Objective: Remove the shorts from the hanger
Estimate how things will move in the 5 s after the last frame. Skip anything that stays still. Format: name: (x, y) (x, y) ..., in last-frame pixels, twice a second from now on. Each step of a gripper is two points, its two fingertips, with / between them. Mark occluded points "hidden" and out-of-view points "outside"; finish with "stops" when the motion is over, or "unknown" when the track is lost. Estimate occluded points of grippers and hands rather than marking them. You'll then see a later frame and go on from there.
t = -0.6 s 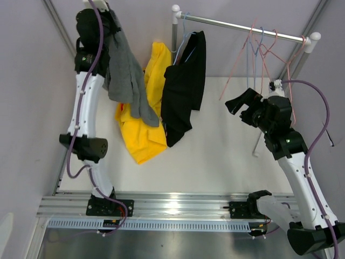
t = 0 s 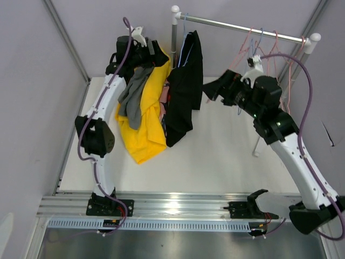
black shorts: (184, 89) (184, 89) (183, 88) (183, 88) (186, 95) (190, 99) (192, 99) (194, 105) (190, 111) (177, 106) (154, 90)
blue wire hanger: (184, 47) (184, 47) (184, 47) (185, 45) (189, 48) (193, 52) (195, 55) (199, 62) (207, 73) (218, 85) (228, 93)
pink wire hanger: (233, 64) (232, 66) (232, 66) (235, 65) (238, 68) (239, 66) (245, 64) (255, 70) (247, 65) (241, 63) (241, 65)
pink wire hanger: (271, 70) (263, 68) (260, 67) (264, 66) (262, 68) (261, 69) (265, 69) (272, 73) (267, 68) (265, 66) (268, 69)
robot's left gripper: (153, 59)/(168, 58) (122, 102)/(141, 105) (127, 126)/(144, 128) (148, 129)/(162, 137) (174, 111)/(188, 122) (192, 127)/(193, 128) (189, 151)/(189, 151) (198, 157)/(198, 157) (202, 174)/(202, 174) (184, 98)/(184, 98) (133, 21)/(133, 21)
robot's right gripper: (202, 86)/(217, 90) (175, 49)/(191, 52) (173, 54)/(174, 55) (175, 52)/(175, 52) (179, 62)/(179, 62) (184, 60)/(184, 60) (188, 59)/(188, 59) (192, 64)/(192, 64) (201, 60)/(201, 60) (209, 91)/(209, 91) (225, 87)/(225, 87)

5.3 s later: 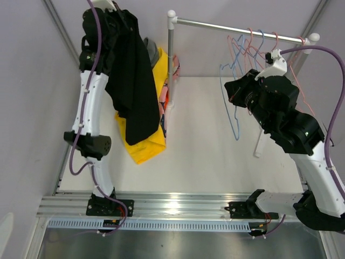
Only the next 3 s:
black shorts: (134, 81) (142, 97) (144, 101) stops
blue wire hanger: (231, 89) (221, 65) (220, 57) (218, 58) (216, 60) (218, 63) (219, 64)
pink wire hanger: (270, 71) (267, 75) (269, 71) (267, 72) (263, 74) stops
pink wire hanger: (295, 78) (289, 76) (287, 75) (285, 76) (281, 77) stops
robot's left gripper: (129, 14)/(129, 14) (144, 61)/(160, 58) (141, 94)/(159, 96) (140, 106)/(158, 109) (122, 115)/(142, 119) (93, 127)/(116, 125) (93, 137)/(115, 135)
robot's right gripper: (228, 84)/(228, 84) (220, 62)/(220, 62) (220, 50)/(220, 50) (209, 62)/(226, 70) (231, 101)/(248, 105) (262, 138)/(279, 143) (256, 144)/(273, 148)

